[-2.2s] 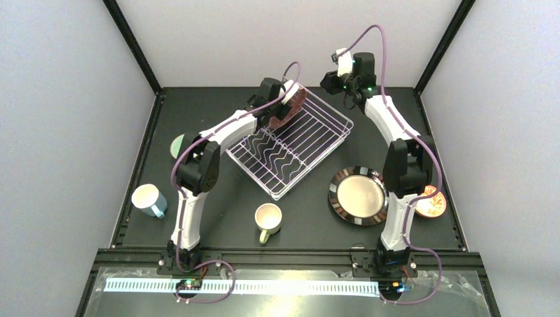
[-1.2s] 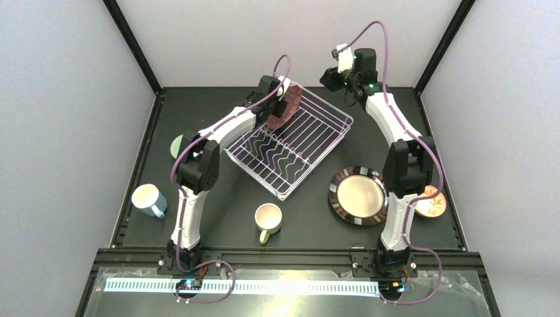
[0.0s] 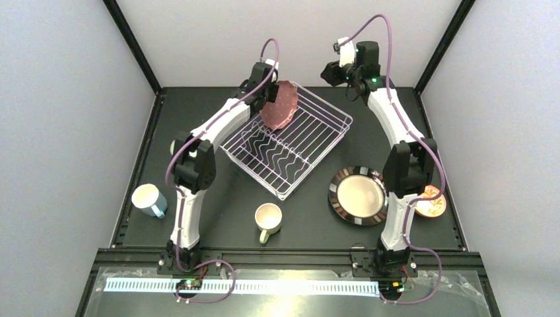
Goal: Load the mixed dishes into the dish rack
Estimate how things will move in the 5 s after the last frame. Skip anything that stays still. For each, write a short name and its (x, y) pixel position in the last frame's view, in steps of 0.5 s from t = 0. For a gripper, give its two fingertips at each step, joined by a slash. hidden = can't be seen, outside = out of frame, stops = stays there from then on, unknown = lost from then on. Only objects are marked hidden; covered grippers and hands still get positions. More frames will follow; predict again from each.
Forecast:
left gripper: (277, 95)/(265, 93) (277, 83)/(267, 82) (297, 114)/(288, 114) (317, 168)/(310, 172) (329, 185)/(322, 189) (340, 202)/(333, 207) (341, 204)/(334, 208) (342, 204)/(335, 209) (344, 205)/(337, 209) stops
right gripper: (320, 74)/(324, 79) (333, 79)/(336, 84) (349, 100)/(352, 106) (364, 119)/(366, 125) (374, 135)/(376, 141) (384, 151)/(386, 157) (382, 153)/(384, 158) (381, 154)/(383, 159) (379, 155)/(382, 159) (377, 156)/(380, 161) (375, 164)/(378, 168)

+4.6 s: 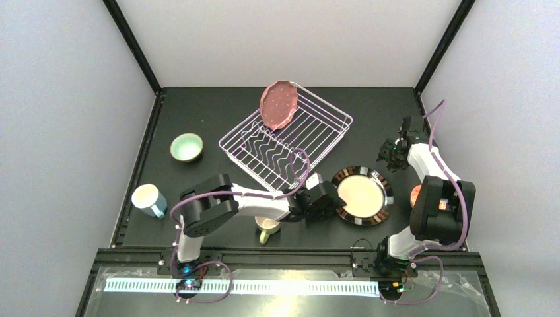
cream plate with dark striped rim: (361, 195) (361, 196) (361, 198) (362, 200) (363, 201) (363, 201) (364, 201) (364, 201) (362, 199) (356, 195) (351, 189)
left gripper: (347, 204)/(339, 208) (347, 205)/(340, 209) (347, 206)/(341, 209) (348, 207)/(342, 209) (349, 206)/(343, 209) (349, 206)/(345, 208) (349, 205)/(345, 207) (350, 204)/(345, 206) (348, 201)/(344, 203) (341, 194)/(339, 197) (336, 190)/(333, 192)
right gripper: (377, 157)/(380, 161) (374, 166)/(378, 170) (372, 173)/(376, 176) (372, 174)/(375, 178) (372, 174)/(375, 178) (372, 174)/(375, 178) (372, 174)/(375, 177) (371, 173)/(375, 176) (371, 172)/(374, 175) (369, 170)/(373, 173) (372, 162)/(376, 165)

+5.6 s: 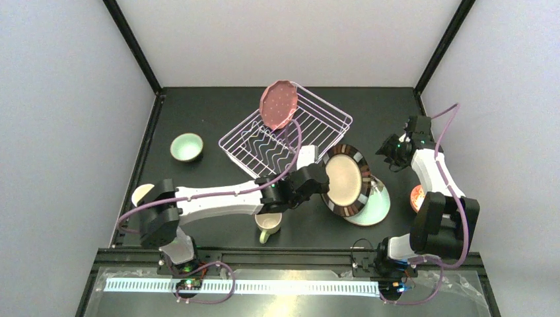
cream plate with dark striped rim: (345, 180) (322, 153) (293, 127) (282, 112) (281, 99) (281, 96) (283, 101) (284, 105) stops
left gripper: (329, 184)/(326, 187) (313, 159)/(309, 160) (291, 128)/(287, 128) (284, 108)/(280, 107) (283, 94)/(279, 92) (283, 91)/(278, 89) (284, 97)/(280, 94) (286, 103)/(282, 100) (287, 107)/(283, 104) stops
right gripper: (375, 152)/(379, 156) (376, 150)/(379, 153) (377, 143)/(380, 147) (377, 136)/(381, 140) (377, 130)/(381, 133) (377, 124)/(381, 127) stops

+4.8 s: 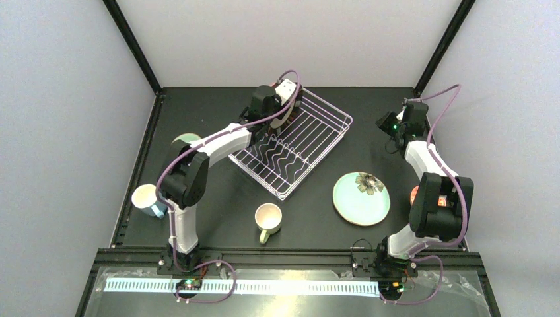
left gripper: (286, 109)/(282, 106) (286, 109)/(282, 107) (286, 109)/(281, 106) (285, 107)/(278, 105) (282, 104)/(272, 100) (276, 94)/(265, 91) (274, 90)/(263, 90) (304, 138)/(294, 140) (333, 187)/(325, 189) (344, 209)/(336, 212) (343, 211)/(335, 215)
right gripper: (375, 123)/(379, 126) (375, 125)/(379, 129) (375, 126)/(379, 130) (375, 127)/(379, 130) (376, 127)/(379, 130) (377, 125)/(381, 128) (380, 124)/(383, 128) (377, 138)/(380, 141) (373, 151)/(377, 155) stops

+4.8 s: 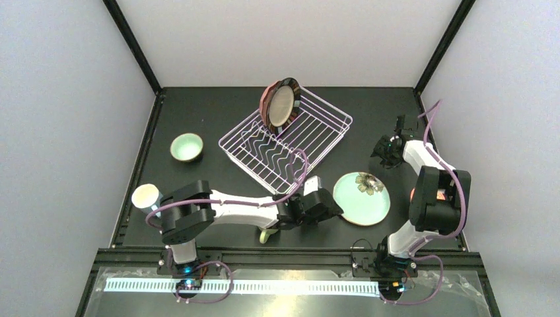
mint green flower plate: (361, 199) (361, 199) (361, 199) (361, 199) (361, 199) (362, 199) (363, 200) (362, 203) (363, 211) (367, 215) (360, 213)
left gripper: (343, 212)/(335, 215) (344, 210)/(336, 215) (342, 209)/(335, 214) (345, 207)/(338, 212) (348, 204)/(341, 210) (351, 204)/(344, 209) (353, 205)/(347, 209) (353, 206)/(348, 208) (352, 205)/(348, 208) (353, 203)/(349, 206) (346, 200)/(342, 204)
right gripper: (370, 154)/(374, 158) (372, 150)/(375, 153) (373, 153)/(376, 157) (375, 164)/(379, 168) (377, 174)/(381, 178) (377, 177)/(381, 181) (376, 178)/(381, 182) (376, 181)/(381, 186) (373, 183)/(377, 187) (371, 185)/(375, 189) (373, 173)/(377, 177)

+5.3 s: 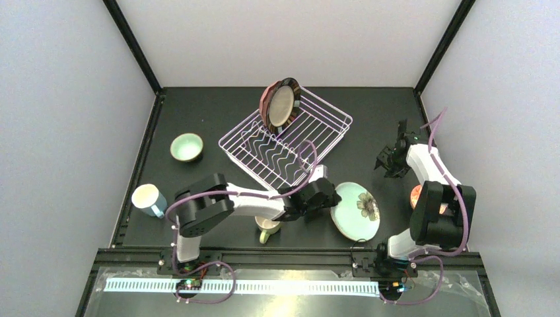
mint green flower plate: (355, 212) (346, 193) (321, 152) (296, 112) (292, 107) (293, 111) stops
left gripper: (341, 199)/(338, 202) (333, 182)/(329, 185) (316, 145)/(312, 145) (300, 108)/(296, 106) (297, 105)/(293, 102) (297, 111)/(294, 108) (297, 115)/(293, 112) (296, 116)/(292, 113) (294, 117)/(290, 114) (291, 115)/(285, 111) (288, 113)/(280, 108)
right gripper: (374, 166)/(378, 170) (376, 155)/(380, 158) (377, 146)/(381, 150) (378, 137)/(381, 141) (375, 133)/(379, 137) (372, 130)/(376, 134) (370, 129)/(373, 132) (368, 130)/(372, 133) stops

